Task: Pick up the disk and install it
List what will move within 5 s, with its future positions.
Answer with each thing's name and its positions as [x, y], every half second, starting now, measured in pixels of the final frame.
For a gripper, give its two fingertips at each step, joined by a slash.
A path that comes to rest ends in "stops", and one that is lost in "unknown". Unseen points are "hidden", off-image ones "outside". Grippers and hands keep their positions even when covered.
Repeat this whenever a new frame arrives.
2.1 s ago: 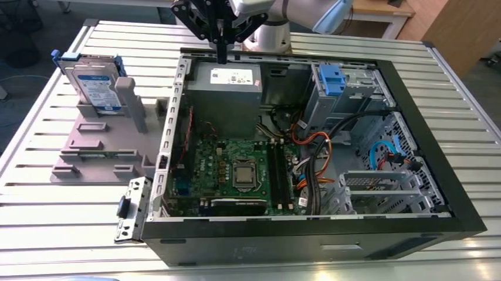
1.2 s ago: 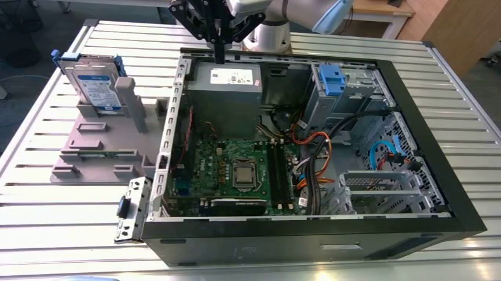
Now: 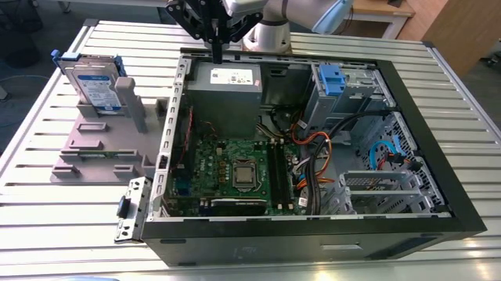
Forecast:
gripper: [221, 63]/[220, 63] [219, 63]/[219, 63] [218, 62]/[218, 62] [218, 62]/[217, 62] [217, 62]/[217, 62] [216, 62]/[216, 62] [214, 62]/[214, 62] [208, 62]/[208, 62] [190, 62]/[190, 61] [189, 61]/[189, 61] [179, 61]/[179, 61]

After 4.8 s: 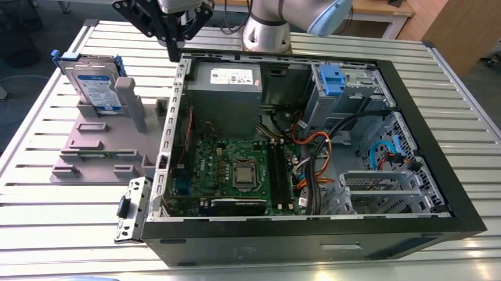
gripper: [179, 61]/[179, 61] [176, 61]/[175, 61] [174, 61]/[173, 61] [174, 61]/[173, 61] [170, 61]/[170, 61] [169, 61]/[168, 61] [168, 61]/[168, 61] [166, 61]/[166, 61] stops

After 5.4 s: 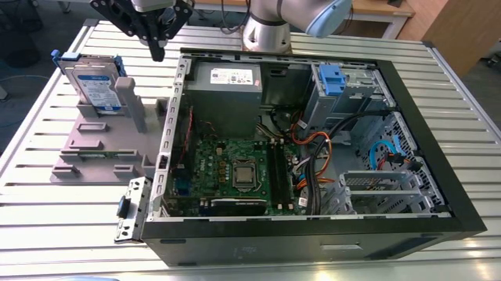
gripper: [163, 61]/[162, 61] [162, 61]/[162, 61] [158, 60]/[158, 60] [158, 60]/[157, 60] [158, 60]/[157, 60] [156, 60]/[155, 60] [150, 60]/[150, 60] stops

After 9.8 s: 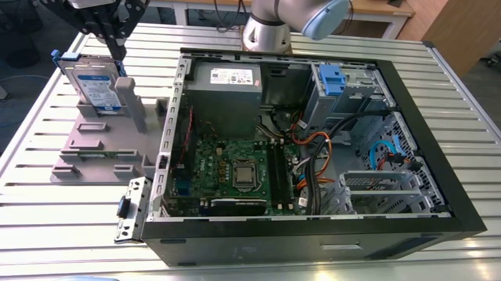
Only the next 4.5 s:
gripper: [132, 60]/[131, 60] [111, 59]/[111, 59] [106, 59]/[106, 59] [105, 59]/[105, 59] [104, 59]/[104, 59] [100, 59]/[99, 58] [97, 58]/[97, 58] [94, 58]/[94, 58] [73, 58]/[72, 58] [72, 58]/[71, 58]

